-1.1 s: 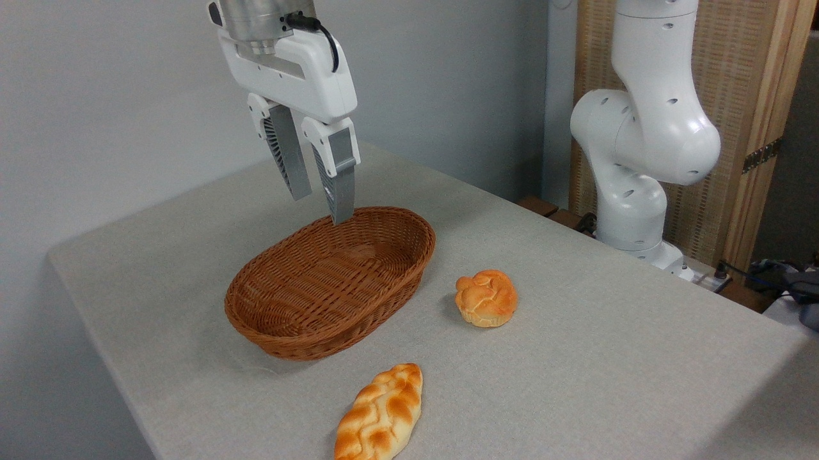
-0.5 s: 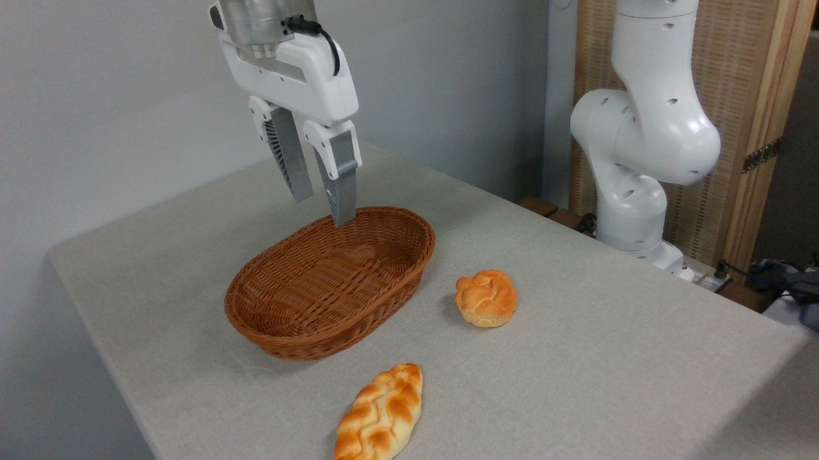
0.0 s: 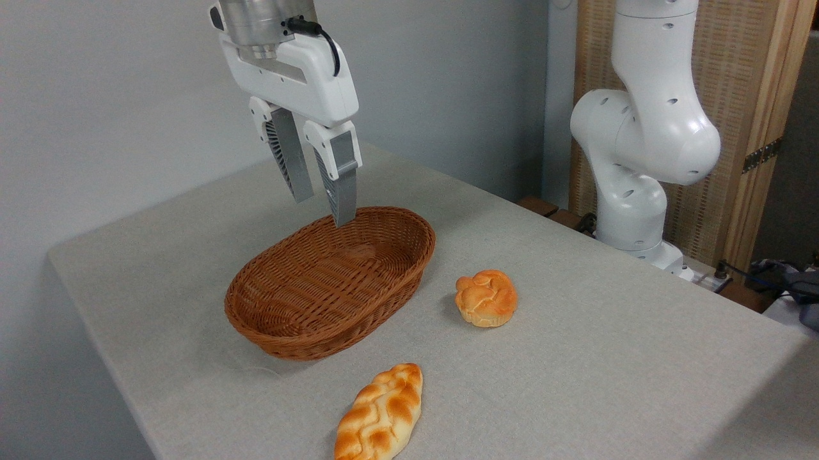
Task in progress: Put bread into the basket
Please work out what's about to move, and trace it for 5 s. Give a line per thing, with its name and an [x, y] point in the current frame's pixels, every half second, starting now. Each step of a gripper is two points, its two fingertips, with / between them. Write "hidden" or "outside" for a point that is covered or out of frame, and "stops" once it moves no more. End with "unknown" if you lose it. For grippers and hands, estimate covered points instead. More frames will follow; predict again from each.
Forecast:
white gripper with gray fingers: [305, 199]/[344, 224] [307, 202]/[348, 227] [314, 211]/[358, 235] [324, 222]/[372, 245] [328, 263]/[386, 286] [331, 303]/[401, 326] [335, 335]/[401, 359] [343, 371]/[407, 395] [355, 393]/[416, 419] [353, 410]/[415, 437] [357, 413]/[407, 438]

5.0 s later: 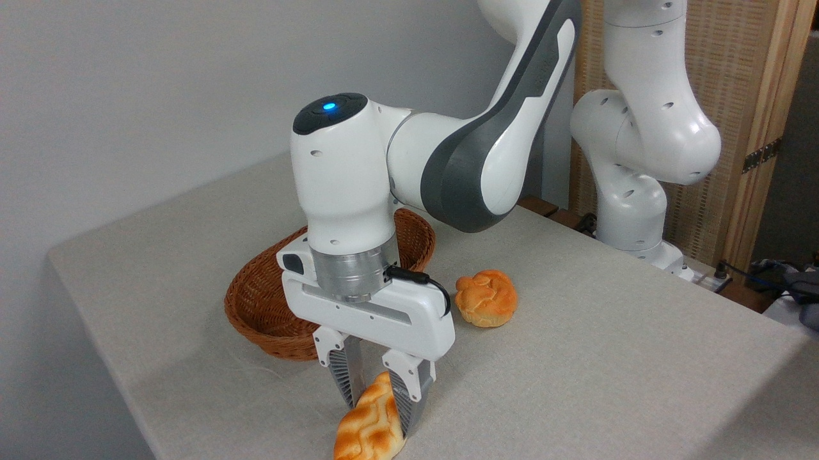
long braided bread loaf: [379, 417] [377, 418] [374, 420] [344, 355] [311, 282] [305, 271] [310, 289] [308, 293] [321, 303] stops
white gripper with gray fingers: [357, 413]/[407, 438] [361, 414]/[402, 436] [359, 413]/[399, 437] [330, 339]/[370, 364] [298, 262]/[336, 285] [291, 256]/[327, 275] [292, 276]/[333, 294] [289, 280]/[335, 294] [282, 275]/[329, 289] [269, 257]/[315, 278] [280, 238]/[324, 262]

